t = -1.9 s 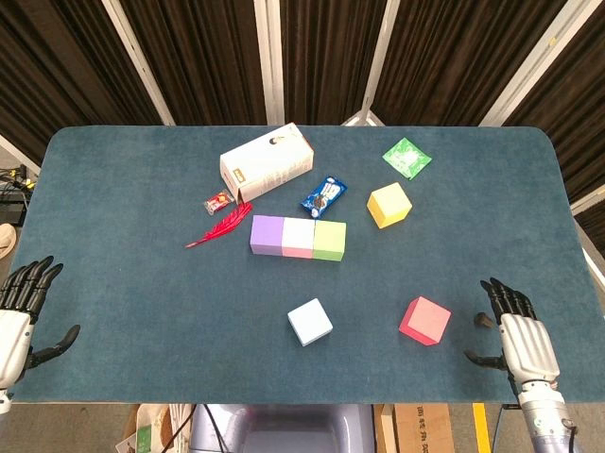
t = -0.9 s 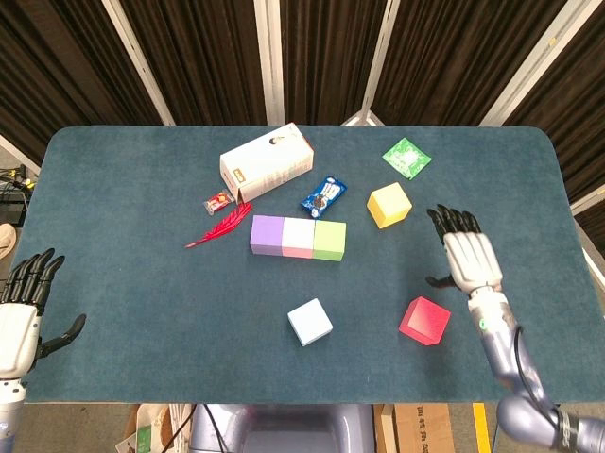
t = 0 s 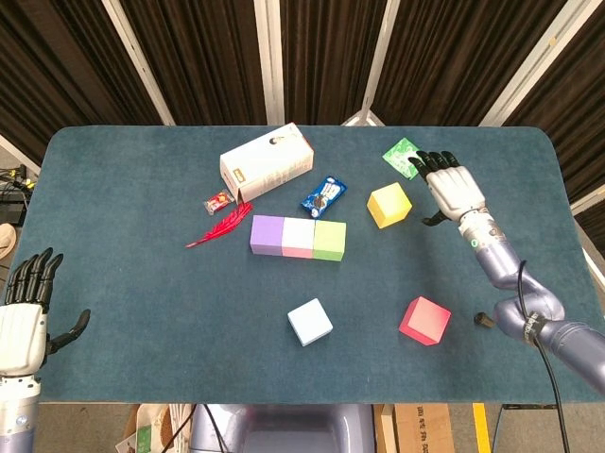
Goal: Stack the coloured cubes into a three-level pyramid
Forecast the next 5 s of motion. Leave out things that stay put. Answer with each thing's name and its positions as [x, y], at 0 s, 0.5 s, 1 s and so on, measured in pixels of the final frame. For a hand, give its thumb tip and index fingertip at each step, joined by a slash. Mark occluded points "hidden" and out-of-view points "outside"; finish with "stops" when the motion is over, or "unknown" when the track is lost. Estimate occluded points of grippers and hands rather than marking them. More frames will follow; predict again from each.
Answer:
yellow cube: [389, 205] [389, 205] [389, 205] [389, 205] [389, 205] [389, 206] [389, 205] [395, 200] [413, 212] [439, 241] [432, 259]
left robot hand: [88, 310]/[62, 255] [91, 310]/[66, 256] [90, 310]/[64, 255] [90, 309]/[63, 255] [91, 309]/[63, 255] [91, 308]/[63, 254] [90, 307]/[61, 253] [83, 306]/[53, 252] [71, 302]/[39, 251] [60, 300]/[23, 249] [51, 299]/[9, 248]
right robot hand: [423, 221]/[409, 159] [401, 224]/[382, 167] [400, 224]/[381, 174] [399, 224]/[382, 178] [397, 224]/[384, 181] [392, 223]/[381, 186] [390, 222]/[380, 187] [397, 217]/[389, 182] [415, 228]/[408, 192] [436, 257]/[436, 219] [424, 275]/[426, 234]

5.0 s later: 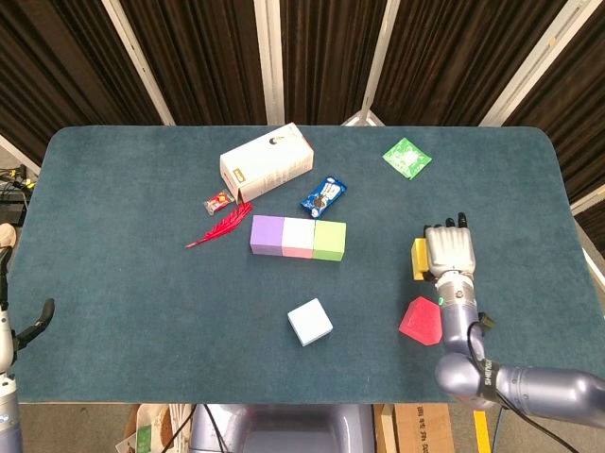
yellow cube: [432, 259] [423, 257] [416, 259] [414, 257] stops
left robot hand: [51, 299]/[9, 248] [47, 298]/[1, 247] [44, 298]/[0, 248] stops
right robot hand: [424, 275]/[426, 234] [413, 272]/[418, 232] [408, 274]/[413, 236] [408, 273]/[412, 233] [410, 276]/[412, 225] [410, 280]/[409, 222] [415, 284]/[409, 227] [415, 284]/[406, 231] [409, 279]/[402, 237] stops

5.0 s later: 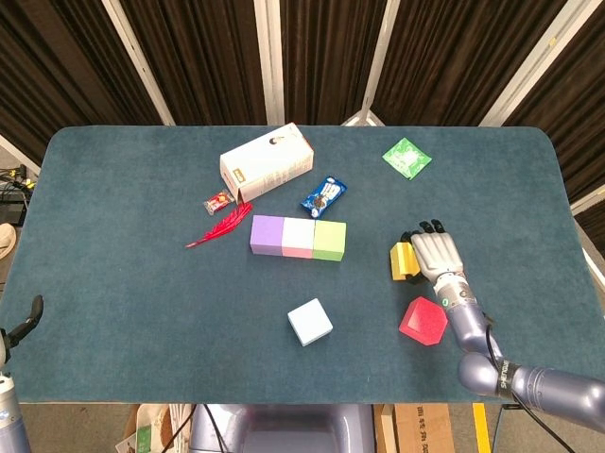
yellow cube: [411, 260] [410, 254] [372, 236] [340, 232] [323, 229] [315, 226] stops
left robot hand: [40, 296]/[0, 248] [47, 300]/[11, 247] [32, 298]/[0, 255] [35, 298]/[0, 255] [35, 297]/[0, 255] [31, 295]/[0, 255] stops
right robot hand: [406, 276]/[402, 241] [406, 270]/[403, 233] [369, 252]/[367, 210] [334, 249]/[332, 207] [315, 246]/[314, 204] [307, 242]/[307, 201] stops

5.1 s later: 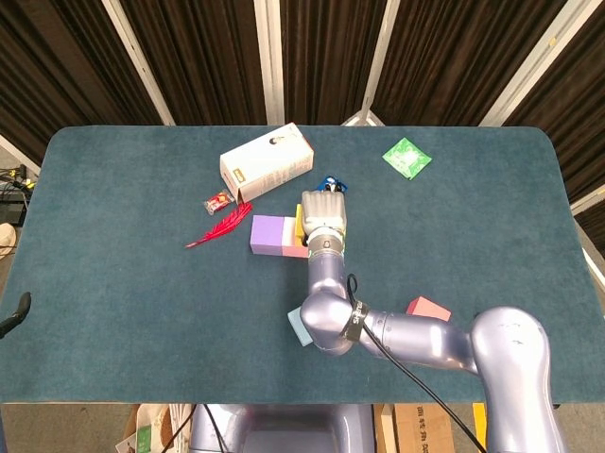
left robot hand: [27, 293]/[0, 255] [27, 293]/[0, 255] [27, 293]/[0, 255] [26, 293]/[0, 255] [26, 293]/[0, 255] [25, 292]/[0, 255] [25, 292]/[0, 255] [36, 296]/[5, 253] [68, 311]/[46, 252] [104, 311]/[106, 250] [170, 309]/[208, 259]
right robot hand: [305, 242]/[305, 200] [305, 242]/[305, 201] [305, 242]/[305, 200] [304, 243]/[304, 201] [304, 243]/[304, 202] [304, 244]/[304, 200] [305, 246]/[306, 183] [347, 238]/[351, 161] [472, 270]/[495, 191] [502, 334]/[529, 265] [512, 338]/[545, 275]

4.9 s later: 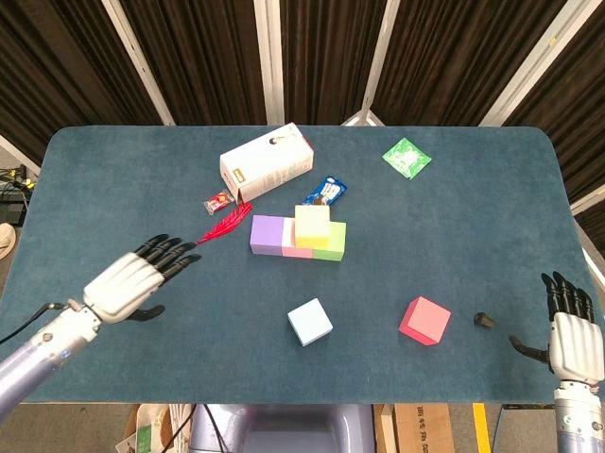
light blue cube: [310, 322] [310, 322] [310, 322] [310, 322] [310, 322] [310, 322] [309, 322] [306, 320] [301, 316] [283, 309] [236, 289]
left robot hand: [164, 308]/[200, 257] [212, 318]/[255, 275] [244, 325]/[287, 283] [271, 331]/[315, 293] [286, 337]/[330, 303] [291, 337]/[333, 307] [292, 336]/[330, 311] [290, 333]/[325, 311] [285, 328]/[319, 306] [267, 322]/[302, 297] [222, 303]/[251, 273]
right robot hand: [510, 338]/[543, 275] [521, 340]/[558, 279] [520, 339]/[557, 280] [520, 339]/[558, 281] [521, 338]/[561, 281] stops

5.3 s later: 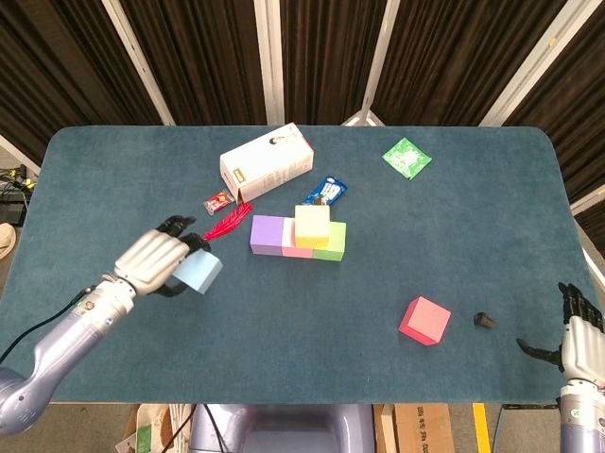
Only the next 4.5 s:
light blue cube: [198, 270] [207, 243] [238, 226] [241, 215] [244, 212] [252, 217] [260, 222] [267, 225] [271, 223] [275, 225]
left robot hand: [186, 286]/[209, 250] [200, 260]/[216, 223] [235, 242]/[246, 205] [240, 230]/[246, 193] [244, 227]/[249, 191] [252, 231]/[256, 196] [260, 236]/[262, 200] [268, 238]/[270, 203] [272, 236]/[275, 202] [276, 238]/[279, 203]
right robot hand: [517, 340]/[560, 284] [515, 340]/[557, 284] [512, 339]/[549, 279] [507, 341]/[528, 276] [493, 346]/[499, 280] [485, 350]/[483, 285] [489, 348]/[489, 283] [491, 347]/[493, 280] stops

